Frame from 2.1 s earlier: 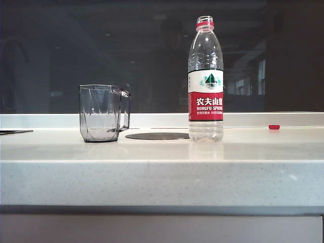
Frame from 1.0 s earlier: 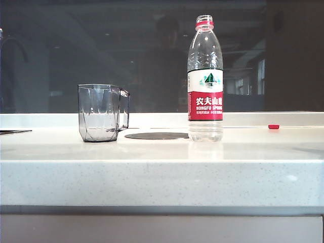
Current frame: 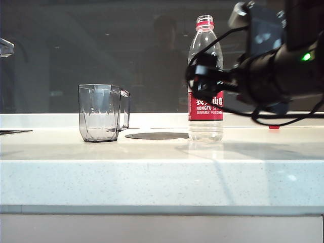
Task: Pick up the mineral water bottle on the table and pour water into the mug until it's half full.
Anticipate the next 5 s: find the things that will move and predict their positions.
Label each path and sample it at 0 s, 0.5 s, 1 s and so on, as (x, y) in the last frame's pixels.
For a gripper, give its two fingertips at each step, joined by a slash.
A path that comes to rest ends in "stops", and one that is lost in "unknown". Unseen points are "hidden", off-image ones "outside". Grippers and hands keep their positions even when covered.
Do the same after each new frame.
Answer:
mineral water bottle with red label: (205, 80) (205, 80) (205, 80) (205, 80) (205, 80) (204, 80) (202, 80) (191, 65) (162, 68) (158, 70) (159, 73)
robot's left gripper: (10, 49)/(10, 49) (10, 49)/(10, 49) (10, 49)/(10, 49) (10, 49)/(10, 49) (10, 49)/(10, 49) (9, 48)/(9, 48) (9, 48)/(9, 48) (9, 48)/(9, 48) (9, 50)/(9, 50) (10, 57)/(10, 57) outside
robot's right gripper: (196, 89)/(239, 97) (186, 89)/(227, 94) (188, 94)/(227, 98) (182, 96)/(220, 100) (184, 96)/(219, 100) (187, 97)/(216, 100) (188, 97)/(214, 98) (181, 81)/(206, 75) (160, 87)/(179, 76) (162, 92)/(175, 75) (166, 93)/(175, 74)

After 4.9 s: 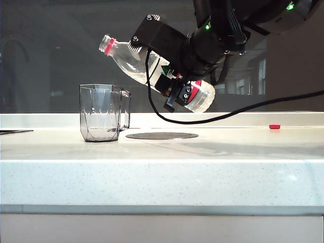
mineral water bottle with red label: (158, 73) (163, 72) (164, 71) (164, 71) (163, 70) (165, 72) (166, 72) (168, 72) (169, 69) (168, 61) (169, 59)
robot's right gripper: (165, 93)/(175, 74) (171, 93)/(179, 72) (174, 86)/(179, 64) (174, 86)/(178, 64) (174, 84)/(176, 62) (177, 84)/(177, 62) (179, 84)/(178, 62) (181, 83)/(179, 60) (181, 77)/(179, 55) (180, 69)/(178, 47) (182, 69)/(179, 47)

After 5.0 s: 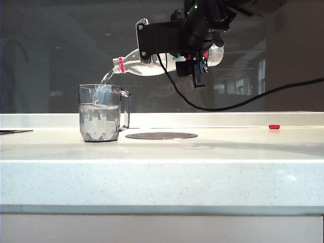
mineral water bottle with red label: (169, 59) (169, 65) (170, 69) (165, 65) (177, 59) (211, 65) (228, 77) (233, 80) stops
robot's right gripper: (182, 69)/(179, 47) (182, 68)/(179, 47) (181, 85)/(183, 65) (172, 80)/(180, 68) (169, 70)/(184, 64) (203, 76)/(220, 78) (220, 93)/(240, 96) (214, 98)/(246, 102) (216, 107)/(255, 115) (216, 94)/(255, 106) (192, 58)/(231, 78)

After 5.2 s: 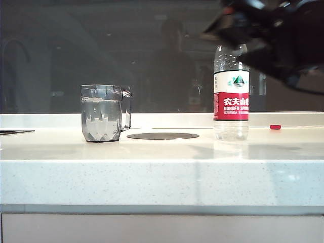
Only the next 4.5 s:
robot's right gripper: (208, 35)/(241, 57) (255, 35)/(255, 35) (267, 35)/(268, 36) (265, 47)/(266, 48) (301, 38)/(302, 38) outside outside stops

